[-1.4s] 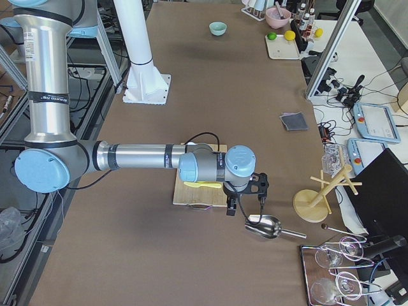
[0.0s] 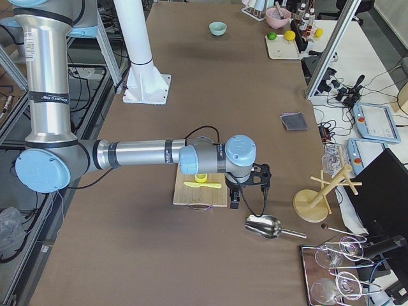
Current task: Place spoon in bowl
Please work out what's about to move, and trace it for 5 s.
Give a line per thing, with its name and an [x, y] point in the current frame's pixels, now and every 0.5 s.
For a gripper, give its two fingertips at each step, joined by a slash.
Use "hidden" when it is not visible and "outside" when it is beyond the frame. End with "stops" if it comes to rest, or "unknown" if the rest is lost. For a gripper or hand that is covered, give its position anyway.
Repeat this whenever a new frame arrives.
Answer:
robot's left gripper: outside outside outside outside outside/[227, 2] [228, 9]/[225, 12] [225, 15]/[221, 19] [222, 20]/[218, 23] [220, 23]/[217, 26] [219, 25]/[216, 28] [220, 27]/[219, 27]
robot's right gripper: [234, 182]/[233, 204] [235, 180]/[234, 202] [234, 180]/[233, 202] [235, 174]/[235, 196] [235, 168]/[236, 190] [235, 167]/[236, 189] [236, 165]/[235, 187] [237, 163]/[235, 185] [238, 162]/[237, 183] [239, 160]/[238, 181] [240, 157]/[239, 178]

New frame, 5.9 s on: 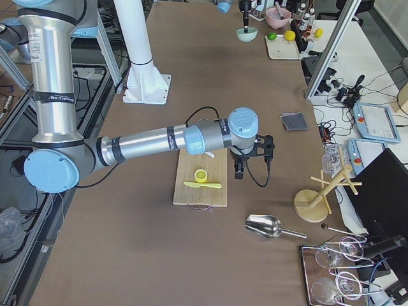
light green bowl: [247, 34] [234, 62] [225, 80] [223, 82] [220, 84] stops
robot's left gripper: [245, 34]/[245, 34] [235, 66]/[235, 66] [223, 78]/[223, 79] [218, 80]/[218, 81] [217, 80]/[217, 81] [217, 72]/[216, 77] [225, 58]/[224, 63] [237, 43]/[234, 48] [239, 39]/[236, 44] stops
robot's right gripper: [240, 153]/[238, 174] [238, 156]/[237, 177] [237, 155]/[236, 176] [237, 154]/[235, 175] [237, 154]/[235, 175] [236, 152]/[235, 172] [233, 137]/[229, 156] [221, 133]/[216, 151] [215, 138]/[209, 155] [210, 141]/[203, 157] [208, 141]/[201, 156]

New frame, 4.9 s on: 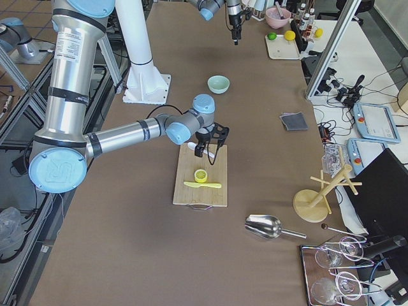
white spoon: [200, 149] [200, 149] [200, 149] [200, 149] [200, 148] [202, 142] [204, 136] [209, 125] [225, 96] [230, 84] [229, 80]
robot's left gripper: [239, 41]/[236, 46] [239, 41]/[236, 47] [239, 41]/[236, 47] [239, 42]/[236, 47] [239, 42]/[236, 47] [239, 42]/[236, 47] [239, 42]/[236, 47] [239, 41]/[236, 46] [239, 33]/[236, 39] [240, 25]/[238, 31] [240, 22]/[238, 28]
robot's right gripper: [208, 141]/[201, 156] [211, 139]/[204, 153] [209, 140]/[202, 153] [209, 143]/[201, 156] [208, 146]/[202, 157] [207, 149]/[202, 157] [207, 149]/[205, 151] [216, 127]/[215, 129] [232, 96]/[231, 99] [242, 81]/[242, 83] [237, 78]/[236, 80]

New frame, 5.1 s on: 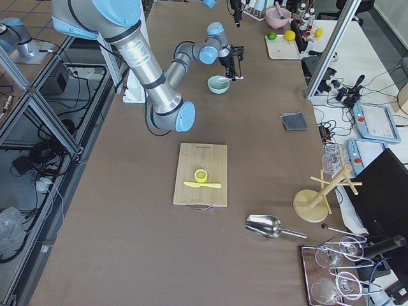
white spoon: [229, 79] [226, 80] [222, 80] [223, 82] stops
robot's left gripper: [240, 22]/[238, 28] [241, 22]/[238, 28] [240, 22]/[238, 29] [240, 22]/[238, 29] [240, 22]/[238, 29] [241, 20]/[238, 27] [238, 12]/[235, 18] [238, 0]/[233, 7] outside stops
robot's right gripper: [234, 79]/[234, 81] [229, 81]/[229, 83] [227, 79]/[227, 81] [228, 81]/[228, 83] [227, 79]/[227, 84] [234, 67]/[233, 78] [245, 74]/[246, 86] [248, 113]/[252, 127] [233, 157]/[238, 174] [216, 193]/[219, 214] [216, 196]/[218, 218]

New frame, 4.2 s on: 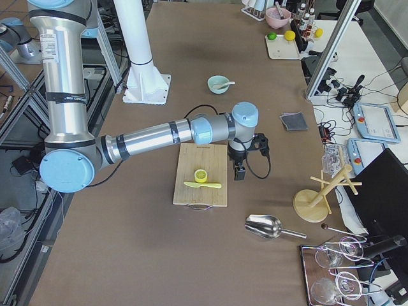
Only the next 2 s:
robot's right gripper: [225, 173]/[230, 193] [215, 196]/[217, 219] [217, 195]/[218, 217] stops

